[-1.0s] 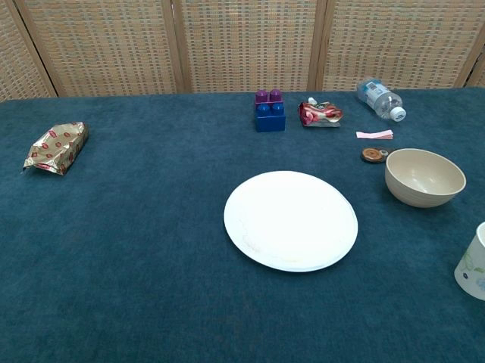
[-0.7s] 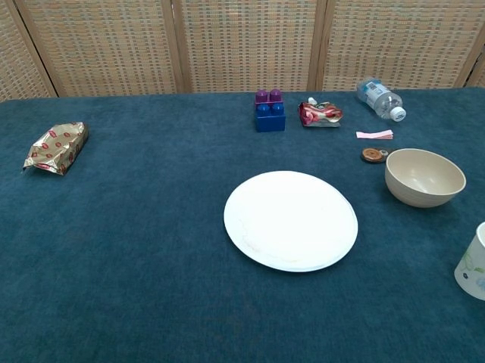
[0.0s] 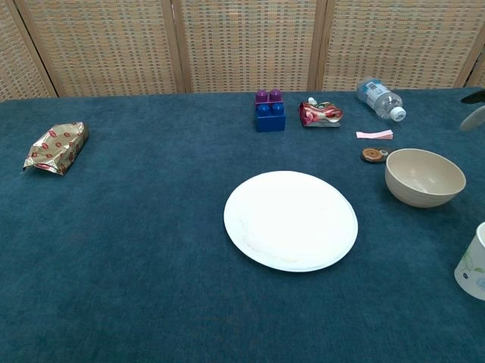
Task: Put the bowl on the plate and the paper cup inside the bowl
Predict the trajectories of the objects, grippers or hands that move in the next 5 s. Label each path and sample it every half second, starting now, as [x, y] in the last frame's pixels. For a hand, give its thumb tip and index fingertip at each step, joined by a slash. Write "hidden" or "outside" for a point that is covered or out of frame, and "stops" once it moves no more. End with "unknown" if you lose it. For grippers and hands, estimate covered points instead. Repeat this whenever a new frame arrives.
beige bowl: [425, 178] [425, 178] [425, 178] [400, 171] [363, 133] [284, 184] [270, 196] [279, 204] stops
five-fingered robot hand: [483, 170]/[463, 128] [483, 216]/[427, 175] [452, 206]/[436, 192] [427, 188]/[424, 181] [395, 154]/[393, 146] [320, 198]/[316, 192] [304, 211]/[300, 205] [315, 205]/[277, 190] [383, 191]/[311, 151] [483, 231]/[411, 197] [483, 253]/[483, 216]

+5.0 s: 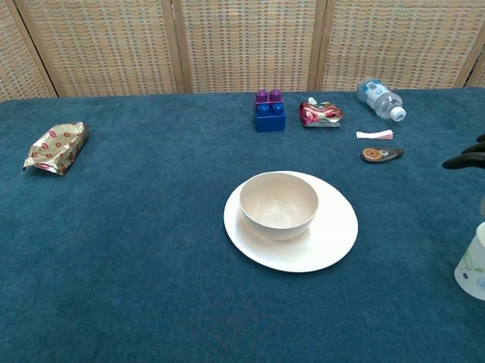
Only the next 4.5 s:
white floral paper cup: [483, 263] [483, 262] [473, 253] [437, 196] [337, 168] [291, 178] [276, 194] [279, 198] stops
five-fingered robot hand: [483, 253]/[483, 216] [483, 266]/[483, 241] [483, 258]/[483, 247] [469, 213]/[466, 205] [362, 181]/[359, 174] [312, 187]/[309, 182] [303, 193]/[287, 189] [311, 188]/[286, 184] [358, 152]/[319, 144] outside

